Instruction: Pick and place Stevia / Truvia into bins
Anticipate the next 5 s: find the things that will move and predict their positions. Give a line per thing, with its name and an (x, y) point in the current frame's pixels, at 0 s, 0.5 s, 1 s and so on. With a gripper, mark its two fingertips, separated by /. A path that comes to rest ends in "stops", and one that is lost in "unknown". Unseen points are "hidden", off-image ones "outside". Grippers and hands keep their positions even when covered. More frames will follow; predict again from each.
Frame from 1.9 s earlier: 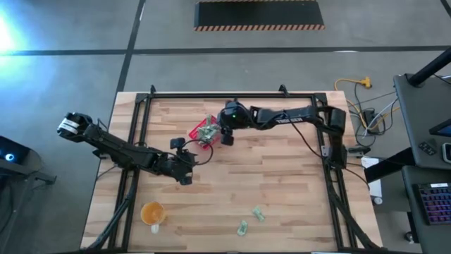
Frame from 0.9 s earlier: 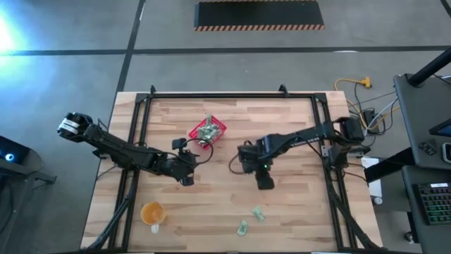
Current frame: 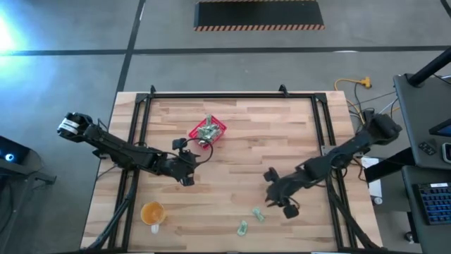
green sweetener packet: (242, 228) (242, 228) (242, 228) (242, 228) (242, 228) (242, 228) (241, 226) (235, 214) (230, 202) hidden hidden
robot's left gripper: (200, 157)/(201, 162) (217, 184)/(215, 190) (236, 210)/(233, 215) (240, 218)/(236, 222) (245, 226)/(242, 230) (243, 225)/(240, 229) (242, 222)/(238, 227) (233, 207)/(231, 212) (224, 189)/(223, 194) (233, 202)/(231, 207) (235, 204)/(232, 209)
robot's right gripper: (267, 206)/(265, 202) (270, 214)/(268, 210) (268, 218)/(266, 214) stops

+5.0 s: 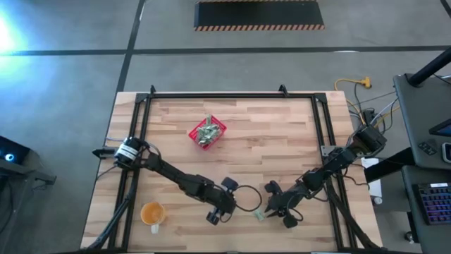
robot's left gripper: (235, 204)/(232, 209) (234, 198)/(232, 202) (232, 197)/(232, 197) (232, 185)/(232, 185) (226, 168)/(226, 168) (205, 139)/(205, 139) (205, 139)/(205, 139) (205, 136)/(207, 140) (208, 139)/(211, 146) (213, 151)/(215, 160) (213, 152)/(214, 161)

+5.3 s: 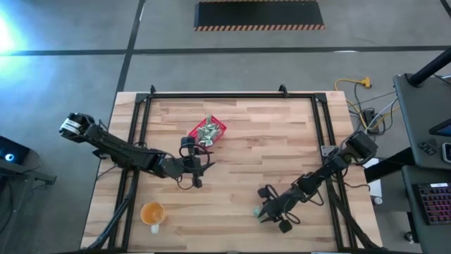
green sweetener packet: (259, 214) (259, 214) (259, 214) (259, 214) (258, 214) (257, 214) (256, 213) (256, 213) (243, 191) (227, 161) (214, 142)
robot's left gripper: (213, 152)/(214, 161) (213, 152)/(214, 161) (213, 152)/(214, 161) (213, 152)/(214, 161) (213, 153)/(214, 161) (213, 153)/(214, 161) (213, 152)/(214, 161) (213, 152)/(214, 161) (213, 152)/(214, 161) (204, 146)/(206, 154) (194, 145)/(197, 153)
robot's right gripper: (260, 222)/(258, 219) (261, 222)/(257, 216) (261, 223)/(257, 215) (261, 218)/(257, 210) (259, 218)/(255, 210) (259, 218)/(256, 210) (258, 216)/(257, 212) (257, 214)/(257, 214) (246, 208)/(246, 208) (227, 164)/(227, 164) (216, 132)/(216, 132)

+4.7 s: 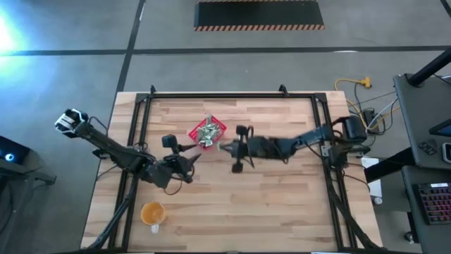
green sweetener packet: (219, 147) (210, 137) (205, 132) stops
robot's left gripper: (197, 144)/(200, 152) (193, 146)/(197, 154) (193, 149)/(196, 157) (194, 151)/(197, 159) (193, 148)/(196, 156) (181, 139)/(185, 147) (177, 142)/(178, 151) (173, 134)/(174, 143) stops
robot's right gripper: (221, 148)/(221, 148) (213, 122)/(213, 122) (207, 125)/(207, 125) (206, 125)/(207, 124) (209, 128)/(210, 123) (229, 130)/(230, 125) (257, 128)/(257, 123) (273, 132)/(273, 126) (286, 138)/(286, 133) (287, 153)/(286, 147) (285, 144)/(285, 139)

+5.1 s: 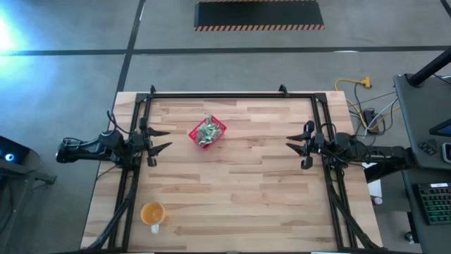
robot's left gripper: (172, 135)/(173, 143) (172, 135)/(174, 143) (176, 138)/(177, 147) (177, 141)/(178, 149) stops

